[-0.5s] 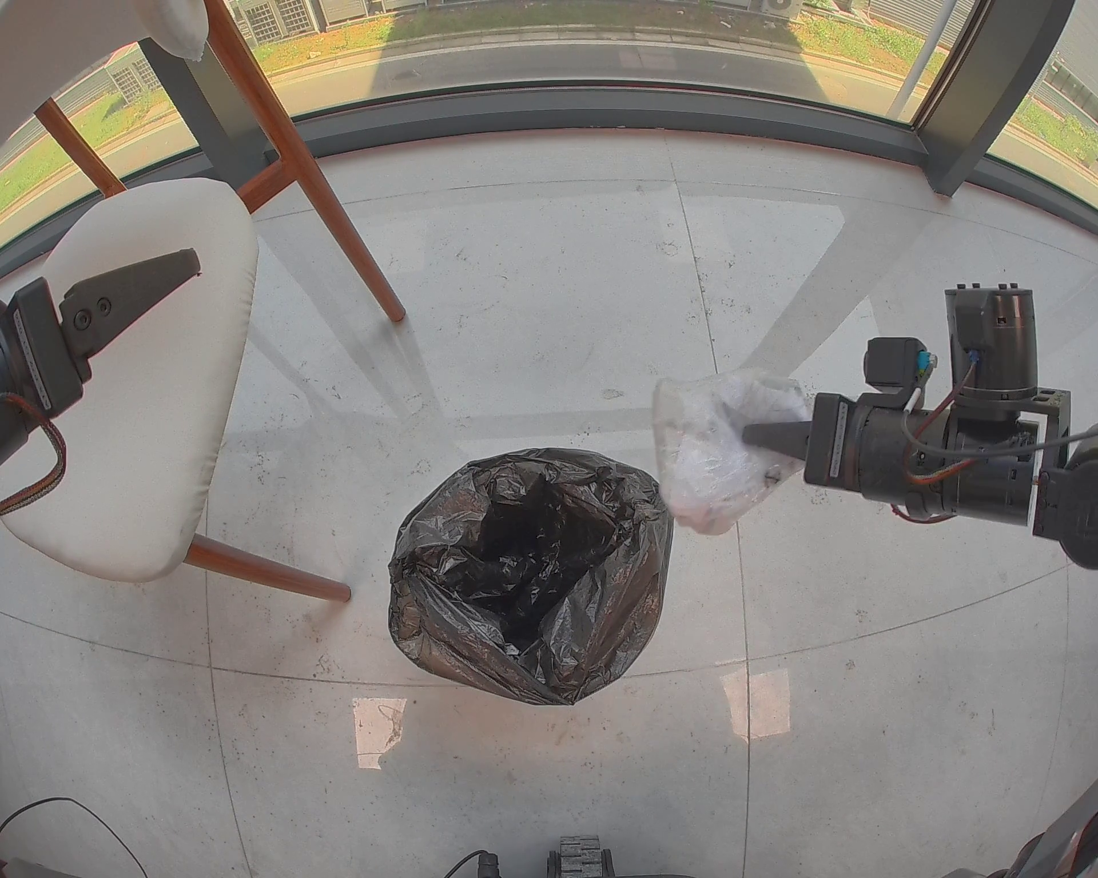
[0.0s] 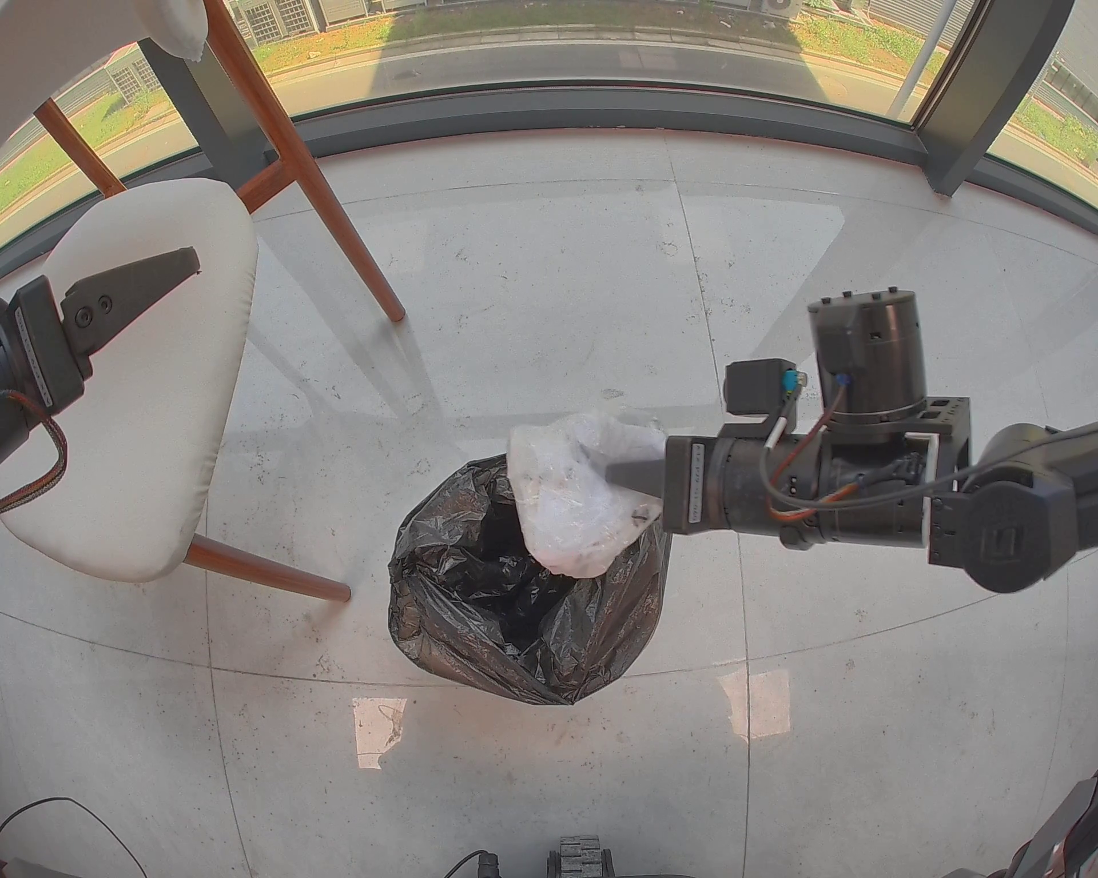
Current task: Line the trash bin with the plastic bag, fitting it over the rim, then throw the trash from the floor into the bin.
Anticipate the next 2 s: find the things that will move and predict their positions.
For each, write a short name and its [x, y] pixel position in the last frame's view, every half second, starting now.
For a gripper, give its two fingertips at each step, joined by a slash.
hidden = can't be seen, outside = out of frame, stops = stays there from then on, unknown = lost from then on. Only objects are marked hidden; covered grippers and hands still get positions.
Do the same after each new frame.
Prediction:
crumpled white plastic trash: [585, 492] [563, 524] [541, 556] stops
robot's left gripper: [111, 314]/[188, 263] [109, 315]/[188, 269] [73, 344]/[146, 299] [11, 513]/[66, 496] [24, 676]/[79, 692]
robot's right gripper: [612, 477]/[618, 477] [550, 493]/[619, 489] [695, 371]/[775, 401] [1029, 382]/[1067, 429] [1060, 648]/outside

